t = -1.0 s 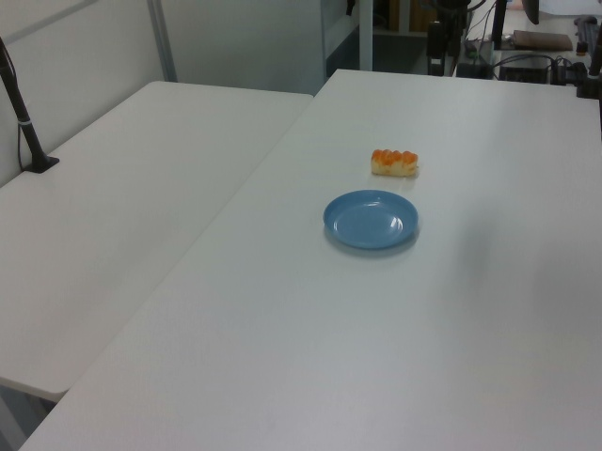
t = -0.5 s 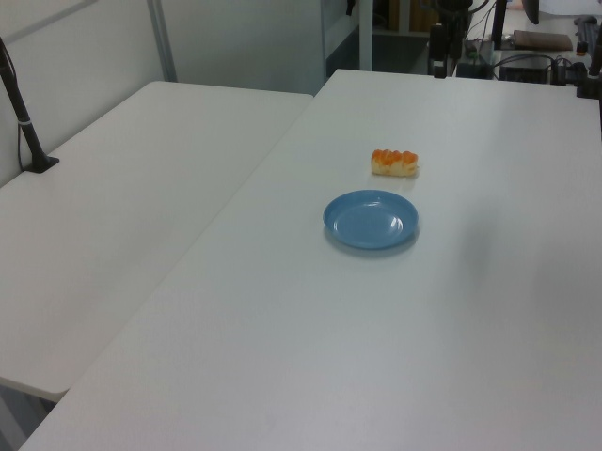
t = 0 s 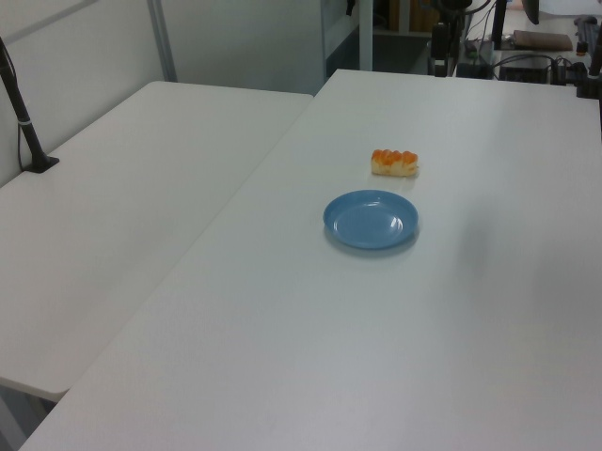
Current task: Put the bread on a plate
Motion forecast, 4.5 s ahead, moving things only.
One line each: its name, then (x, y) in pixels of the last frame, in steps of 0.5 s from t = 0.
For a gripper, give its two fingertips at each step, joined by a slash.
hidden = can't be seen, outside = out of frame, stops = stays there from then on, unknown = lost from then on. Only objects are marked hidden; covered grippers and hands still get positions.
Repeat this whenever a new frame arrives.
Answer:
bread roll with orange top: (394, 163) (394, 163) (394, 163) (394, 163) (394, 164) (391, 165) (384, 169) (376, 192) (372, 209) (365, 215)
gripper: (452, 57)/(441, 76) (443, 60)/(435, 79) (420, 83)/(412, 101) (408, 119)/(401, 139) (397, 154)/(388, 174) (393, 164)/(387, 175) (386, 157)/(381, 165) (378, 188)/(370, 199) (375, 207)/(365, 218) (369, 200)/(356, 217)

